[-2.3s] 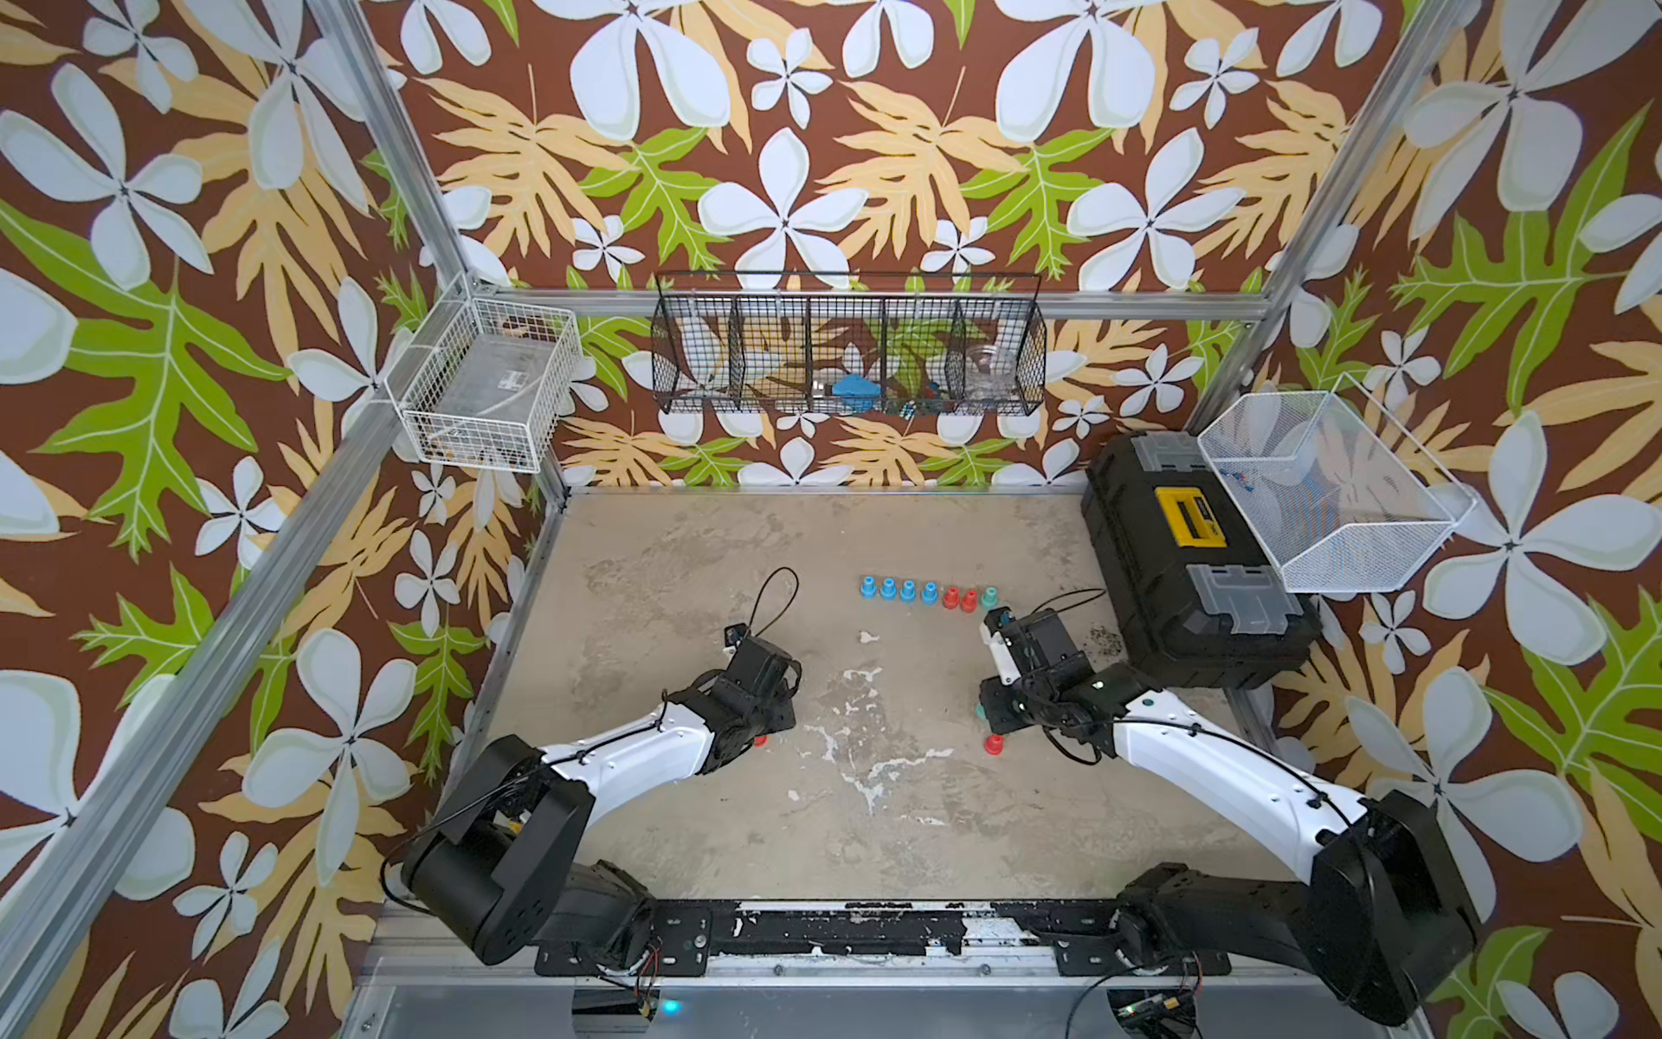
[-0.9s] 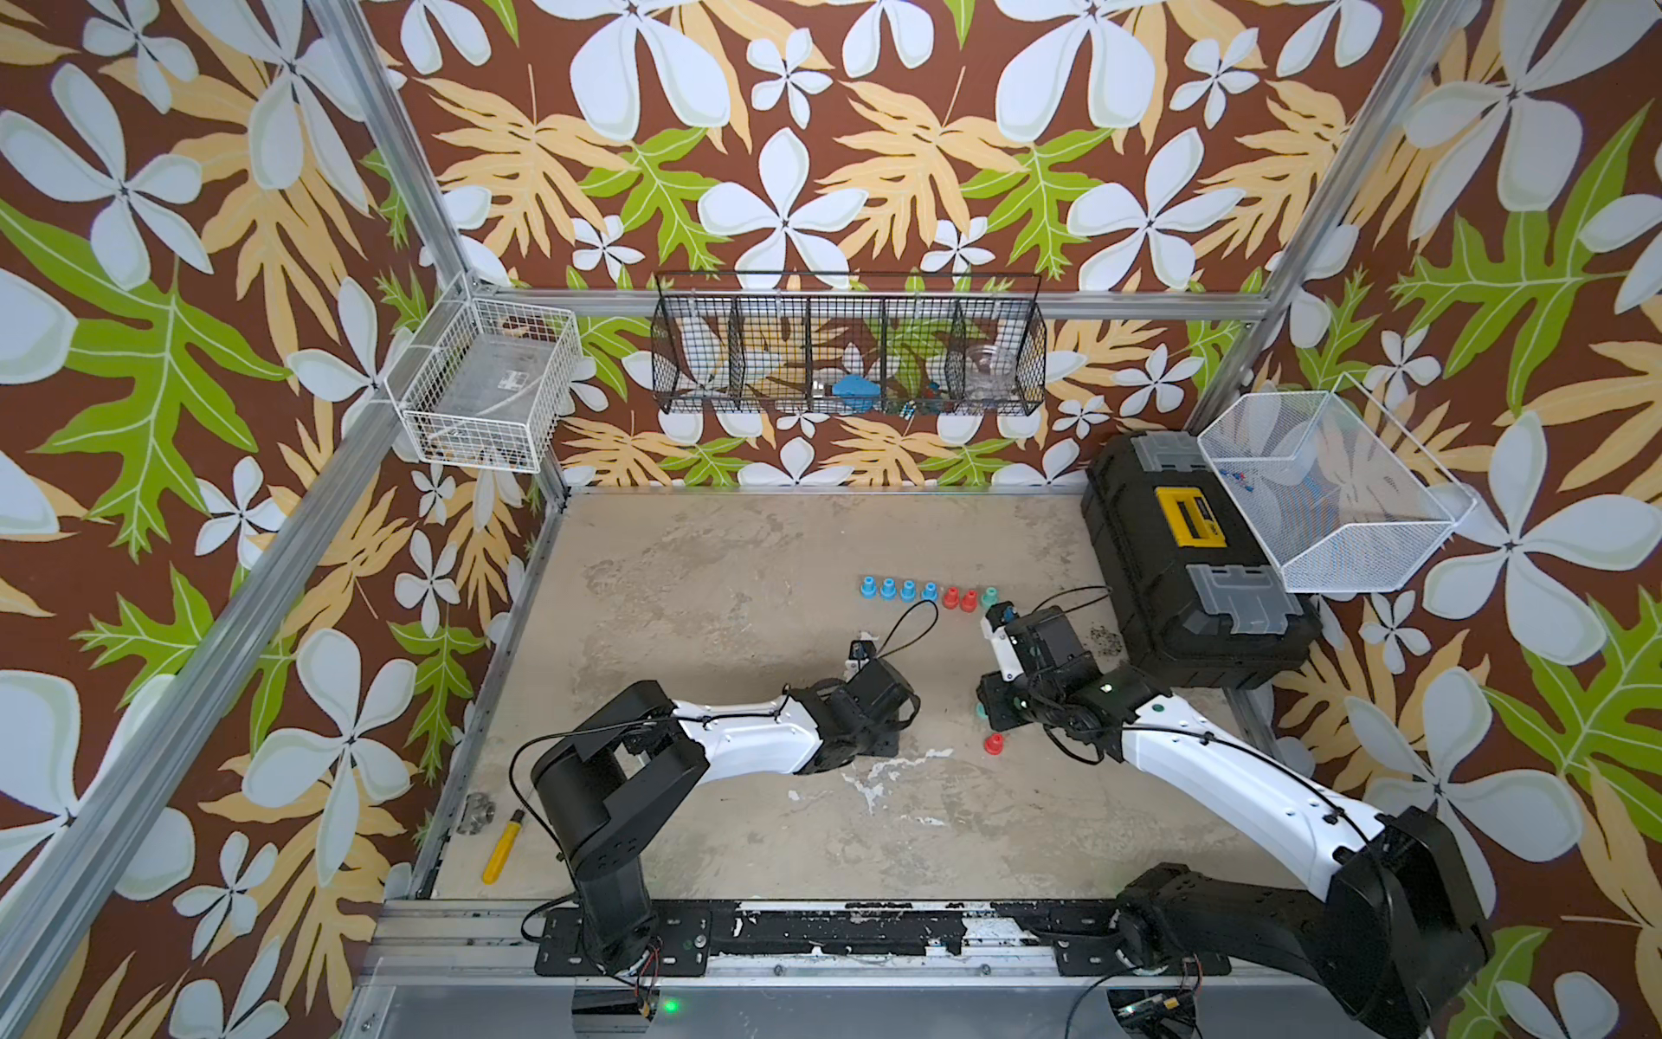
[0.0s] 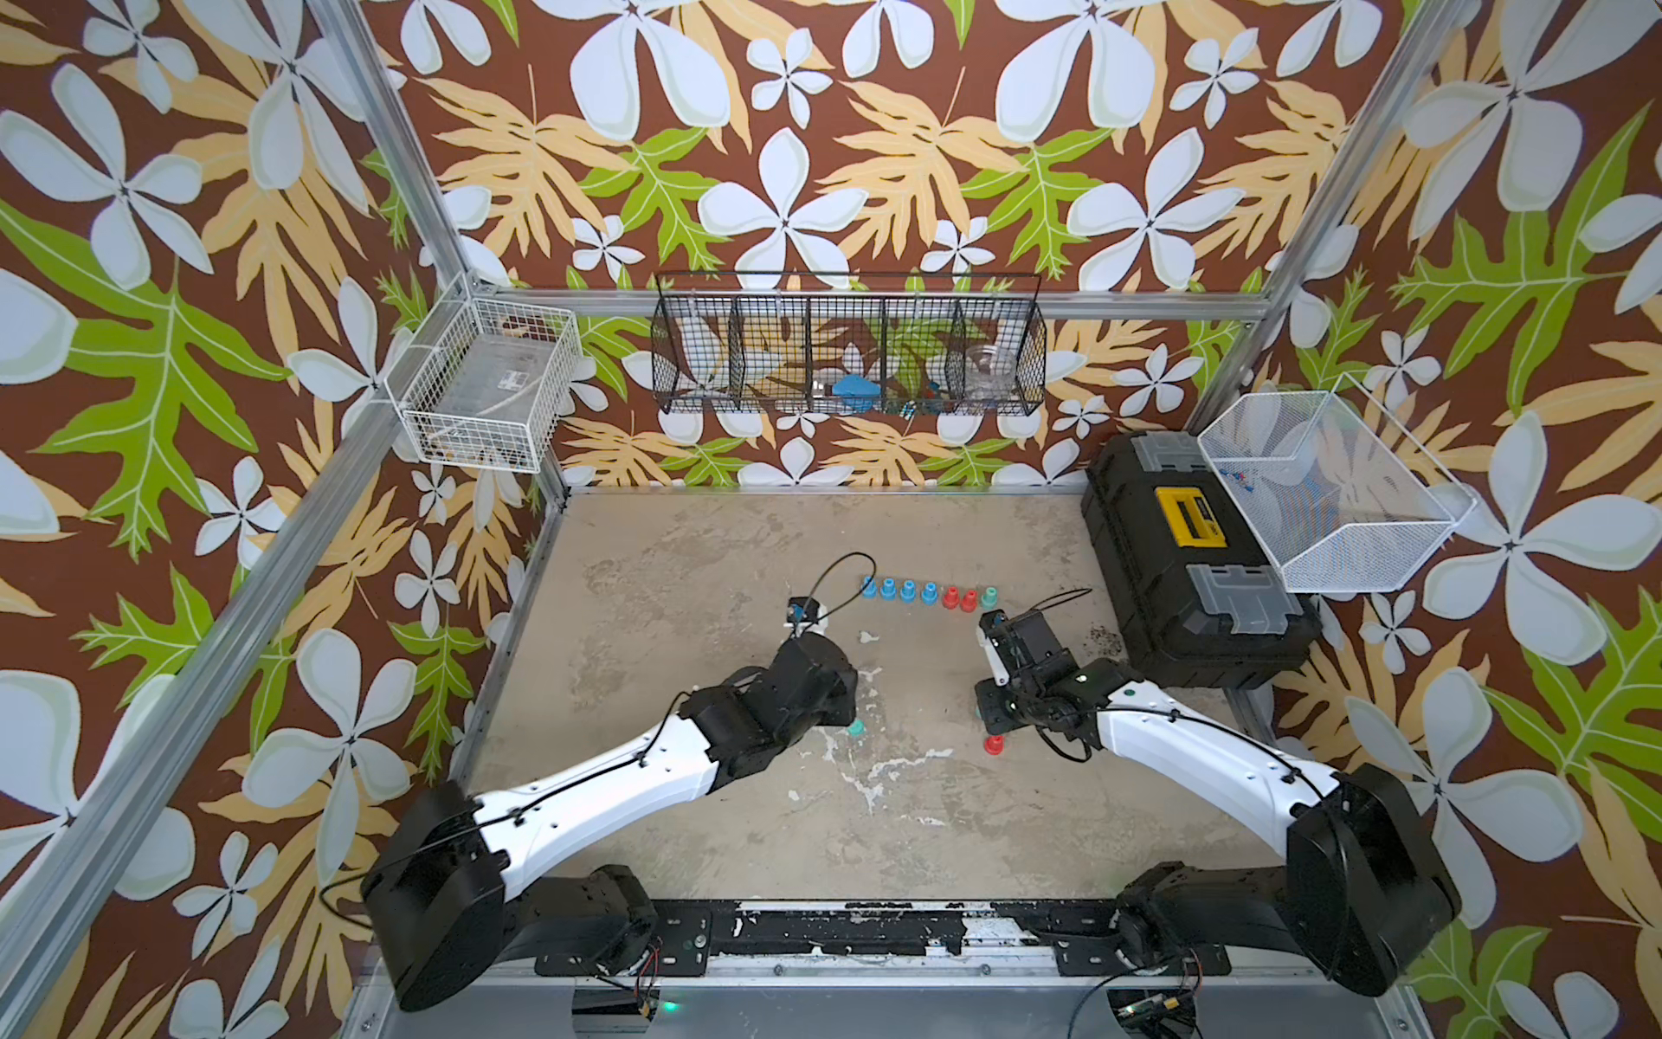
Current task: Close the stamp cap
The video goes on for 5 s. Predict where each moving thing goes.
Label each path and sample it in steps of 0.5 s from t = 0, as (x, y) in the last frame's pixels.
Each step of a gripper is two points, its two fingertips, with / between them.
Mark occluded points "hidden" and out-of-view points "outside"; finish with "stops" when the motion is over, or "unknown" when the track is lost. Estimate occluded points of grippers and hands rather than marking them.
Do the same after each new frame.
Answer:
robot's left gripper: (823, 676)/(856, 676) (720, 660)/(757, 659) (696, 674)/(733, 674) stops
robot's right gripper: (981, 703)/(1002, 697) (982, 705)/(1001, 699) (978, 709)/(996, 702) (981, 710)/(996, 704) (983, 708)/(993, 705) (980, 708)/(990, 704) (913, 690)/(922, 684) (865, 719)/(874, 712) (852, 723)/(861, 716) stops

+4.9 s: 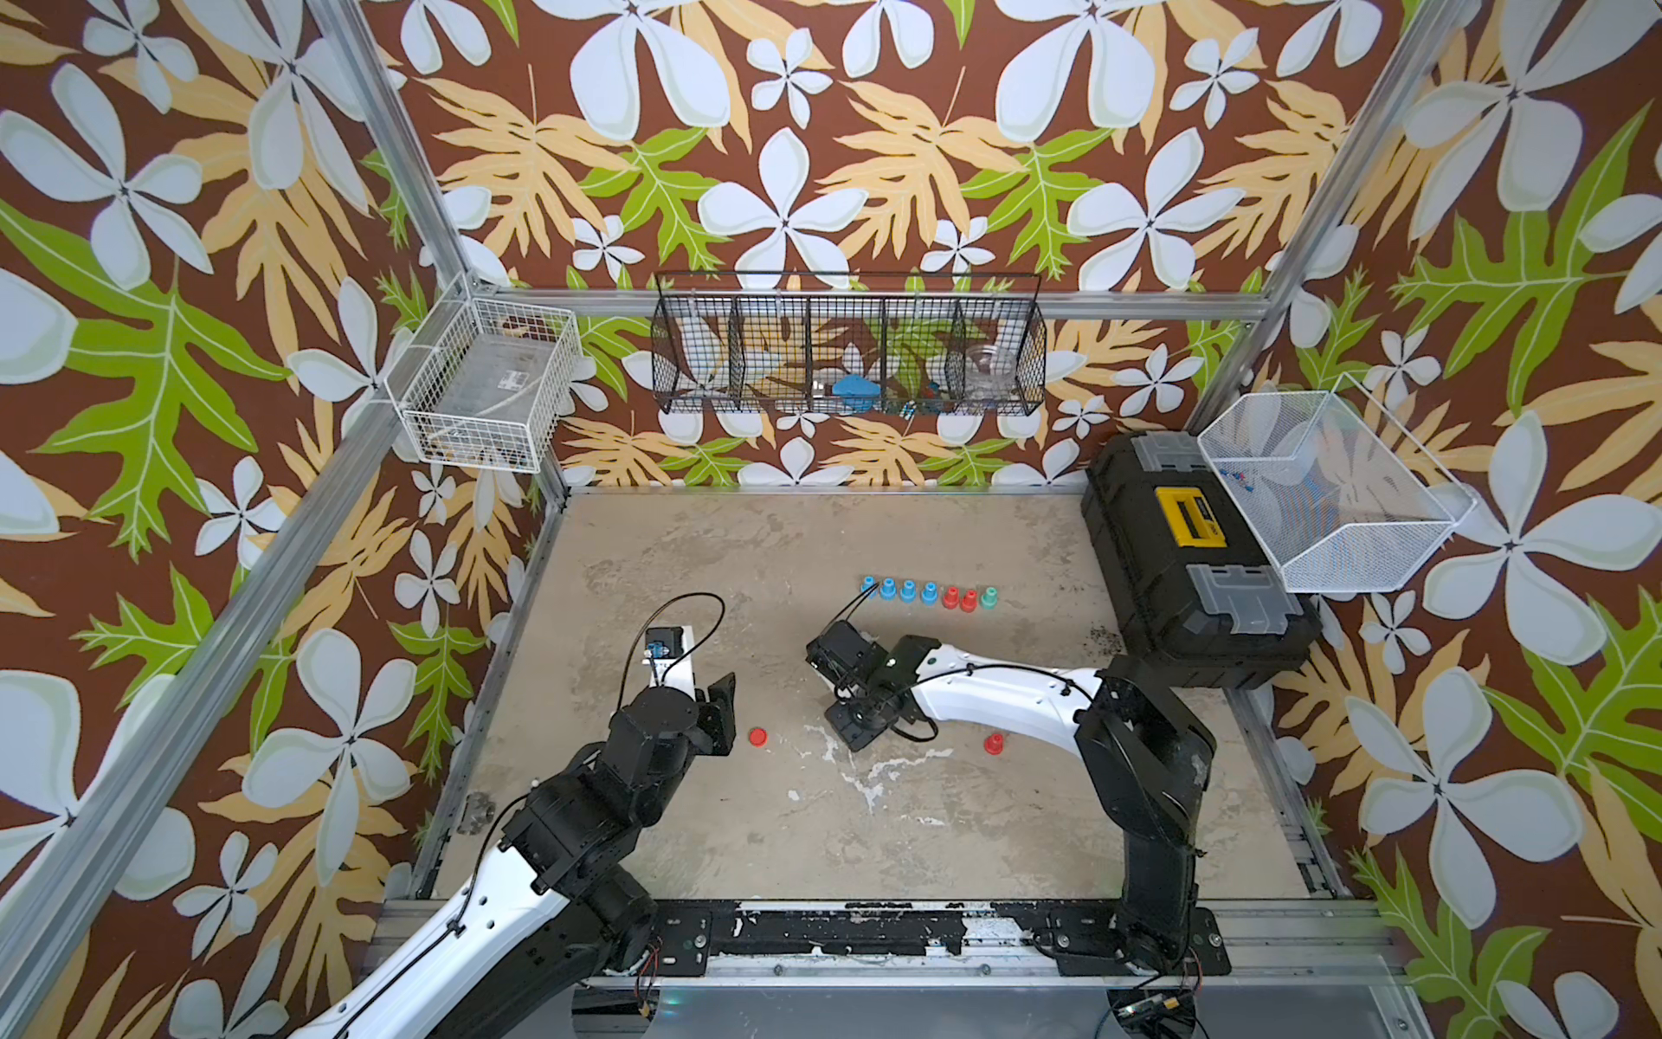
robot's right gripper: (850, 725)/(858, 718) (849, 725)/(858, 718) (850, 726)/(858, 719) (843, 719)/(851, 712) (897, 667)/(906, 662) (994, 622)/(1004, 621) (1010, 614)/(1020, 614) (1007, 597)/(1017, 597) stops

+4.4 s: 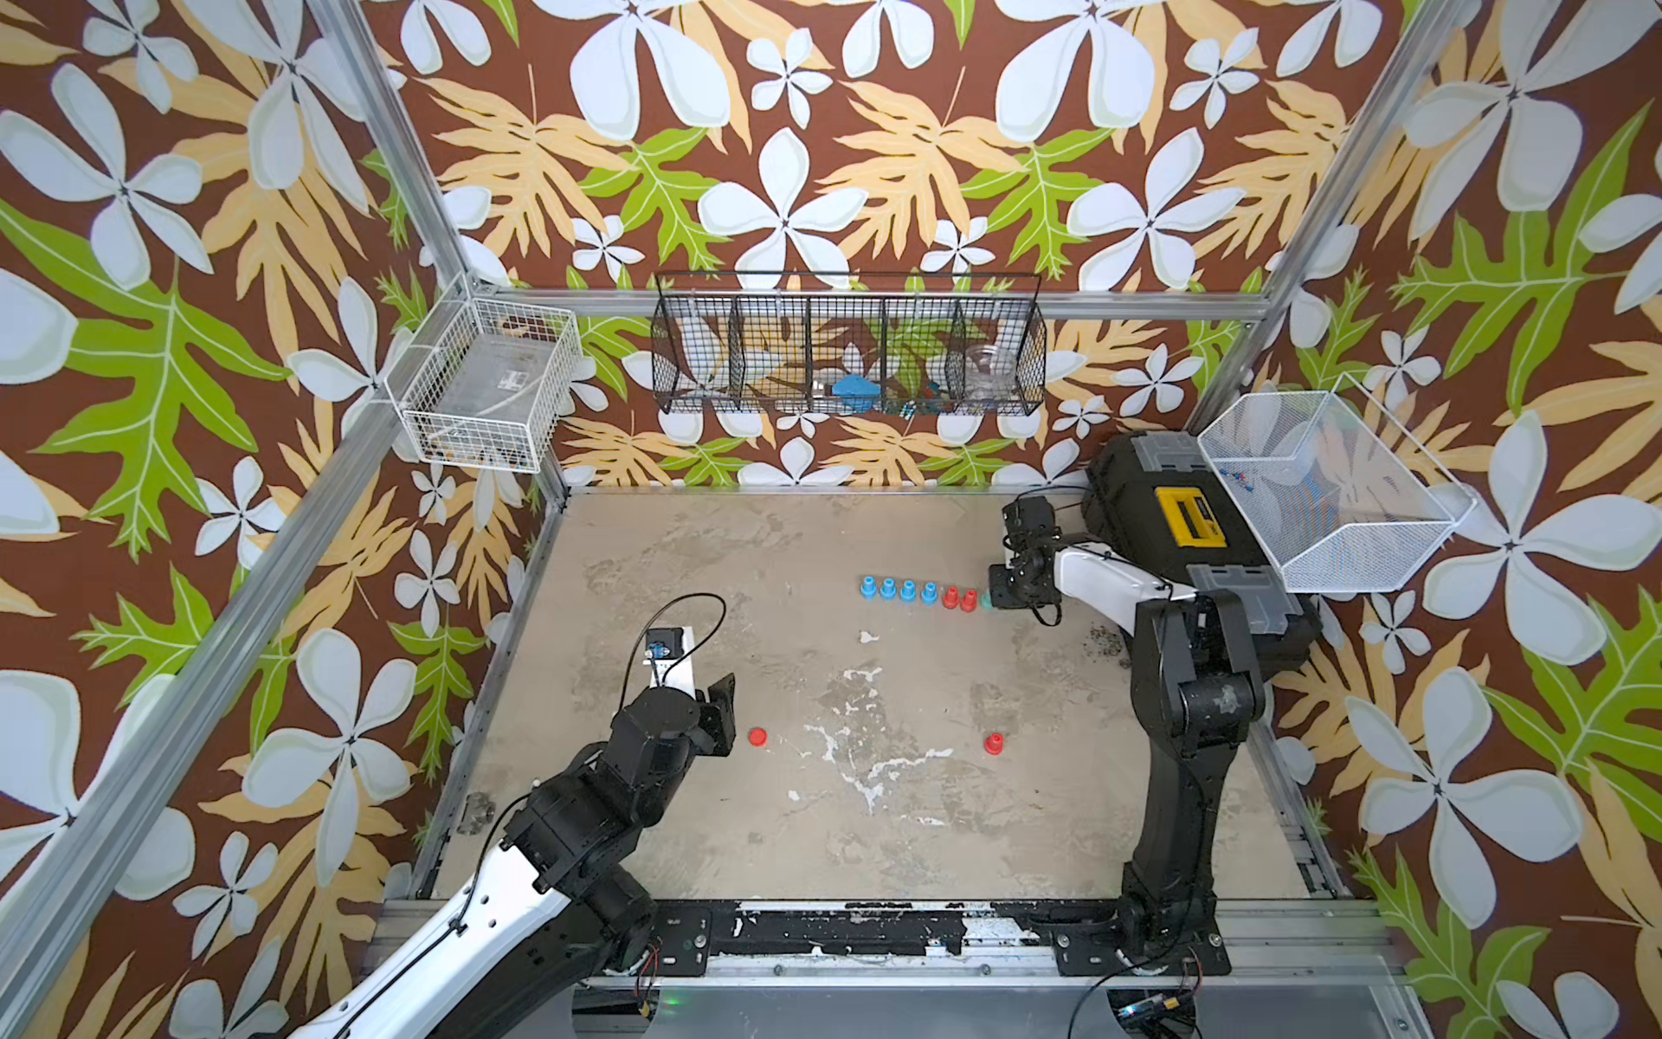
robot's left gripper: (695, 679)/(733, 679) (695, 679)/(733, 679) (695, 679)/(734, 679) (695, 679)/(734, 679) (695, 679)/(734, 679) (695, 679)/(734, 679) (696, 679)/(735, 679) (735, 706)/(771, 704) (762, 727)/(795, 723) stops
robot's right gripper: (1006, 596)/(1015, 596) (1004, 598)/(1014, 597) (1005, 597)/(1015, 597) (1003, 596)/(1015, 595) (1002, 590)/(1019, 590) (999, 571)/(1017, 570) (976, 635)/(995, 631) (995, 702)/(1015, 697) stops

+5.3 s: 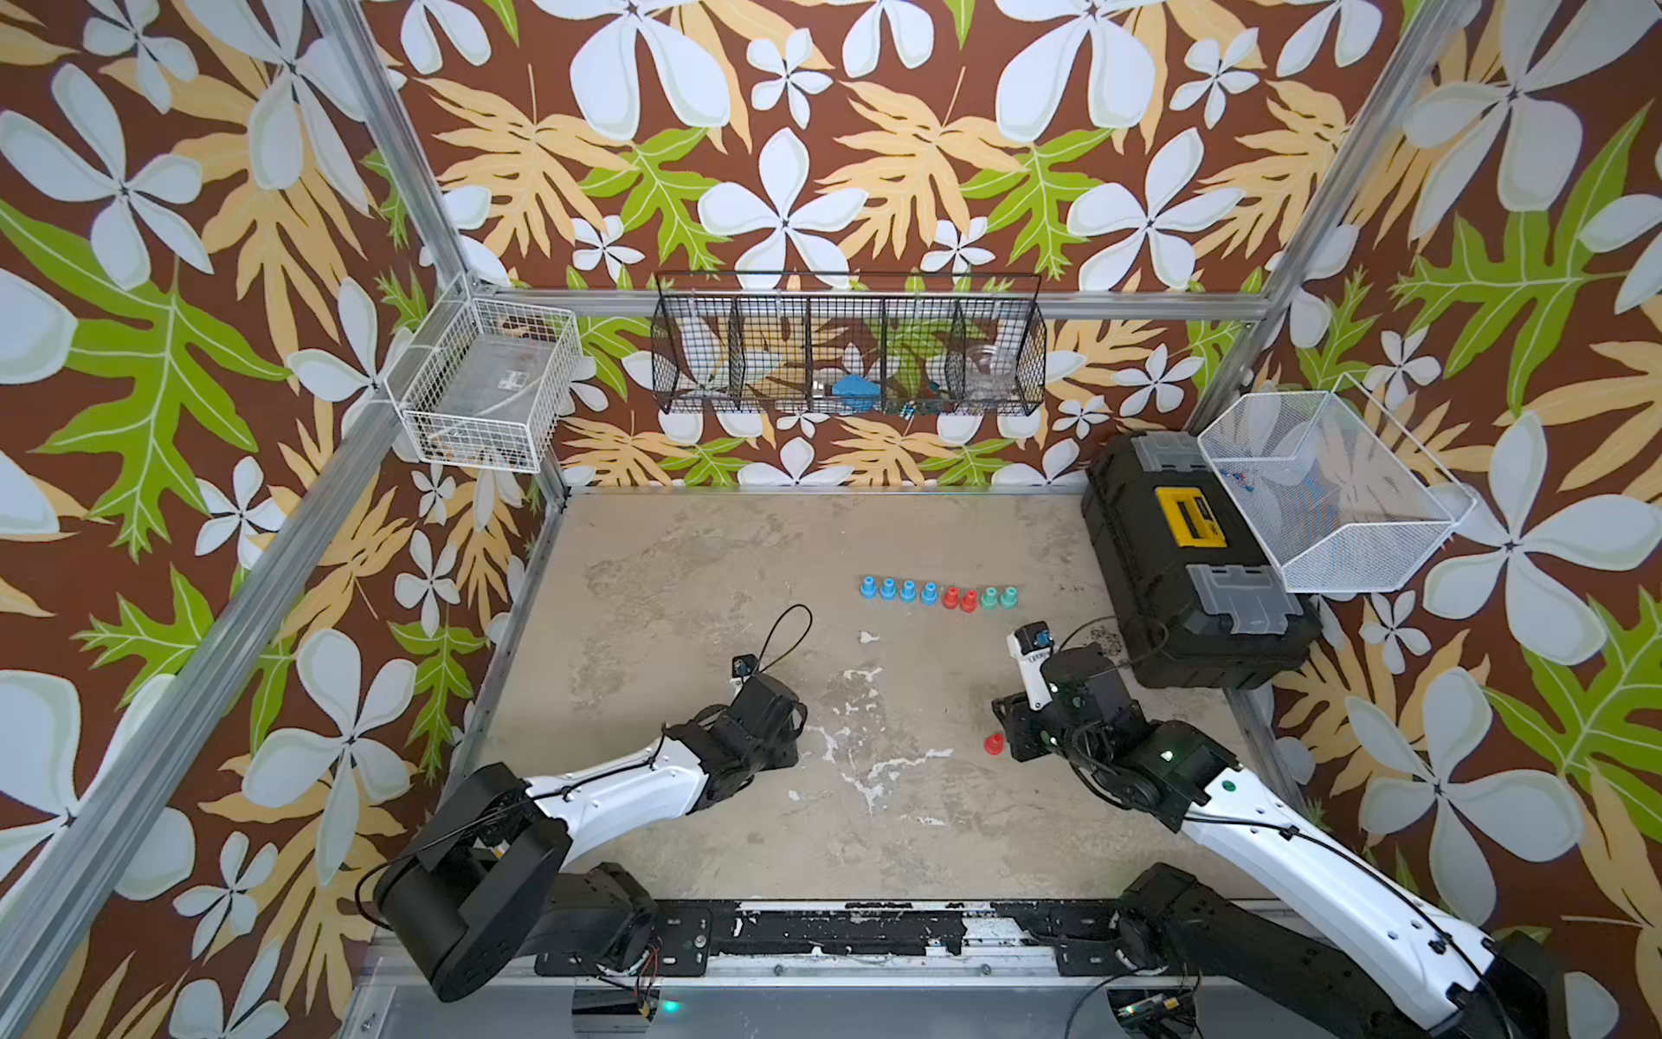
robot's left gripper: (759, 737)/(791, 732) (763, 733)/(795, 729) (795, 732)/(825, 731) (866, 722)/(896, 724) (869, 710)/(900, 712) (833, 687)/(865, 689) (722, 664)/(756, 660) (691, 676)/(728, 673) stops
robot's right gripper: (993, 707)/(1013, 701) (993, 707)/(1013, 701) (993, 707)/(1013, 702) (993, 706)/(1014, 701) (993, 707)/(1013, 701) (993, 708)/(1013, 702) (991, 709)/(1012, 704) (990, 714)/(1010, 709) (984, 723)/(1005, 717) (985, 730)/(1005, 724) (981, 740)/(1000, 734)

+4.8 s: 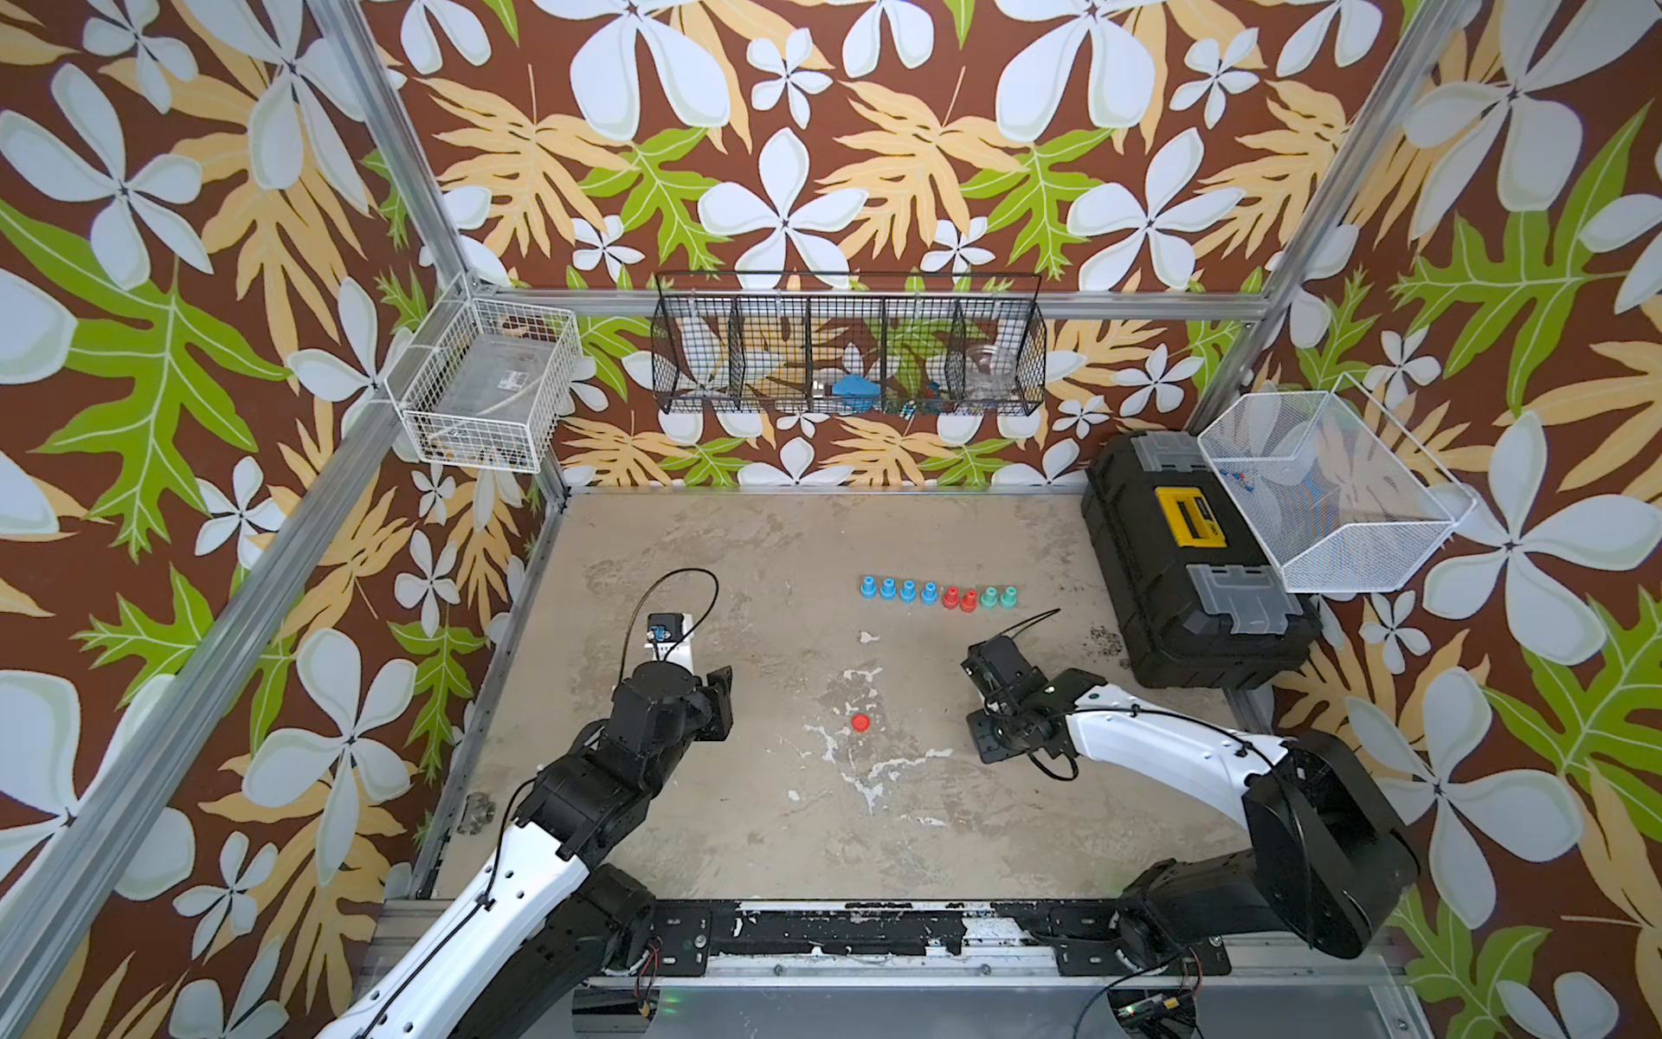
robot's right gripper: (984, 738)/(1003, 732) (981, 740)/(1000, 734) (985, 741)/(1002, 736) (986, 744)/(1003, 739) (984, 748)/(1001, 743) (986, 744)/(996, 741) (930, 711)/(940, 707) (858, 710)/(867, 704) stops

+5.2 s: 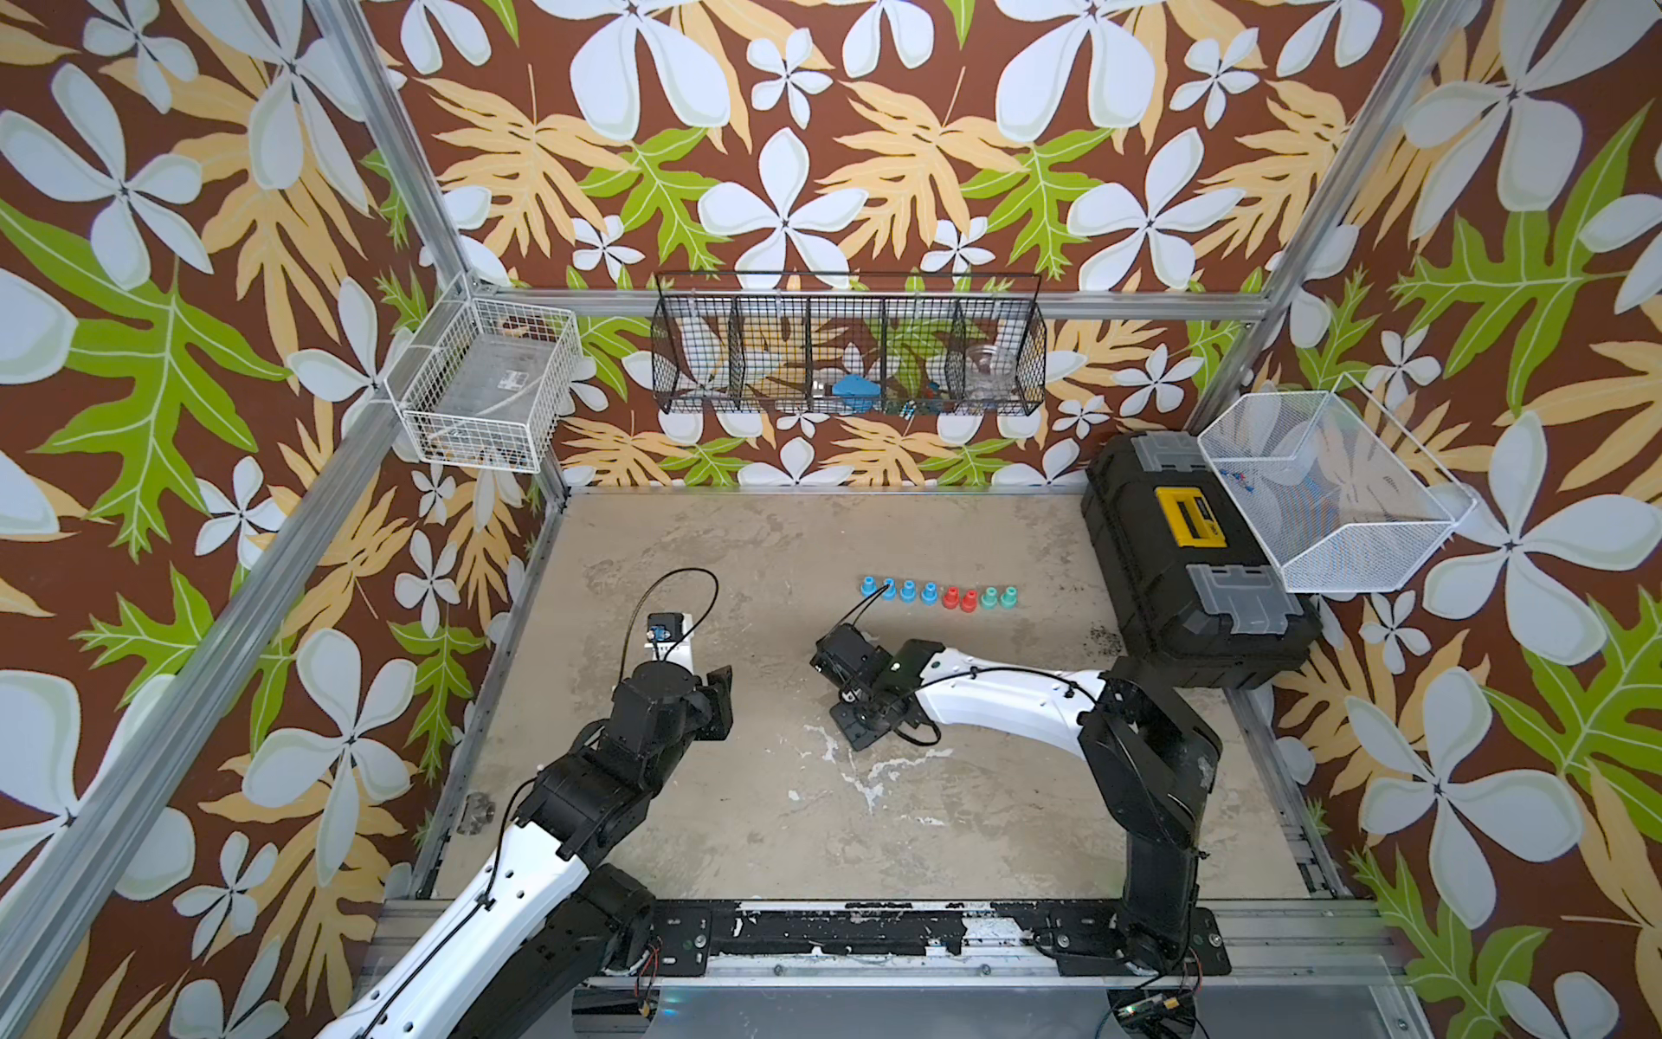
robot's right gripper: (856, 723)/(865, 716) (856, 722)/(866, 716) (857, 723)/(866, 716) (857, 721)/(866, 715) (860, 720)/(869, 714) (869, 719)/(878, 712) (870, 723)/(879, 717) (879, 702)/(888, 696) (956, 640)/(967, 637) (1016, 631)/(1027, 630) (1036, 622)/(1047, 622)

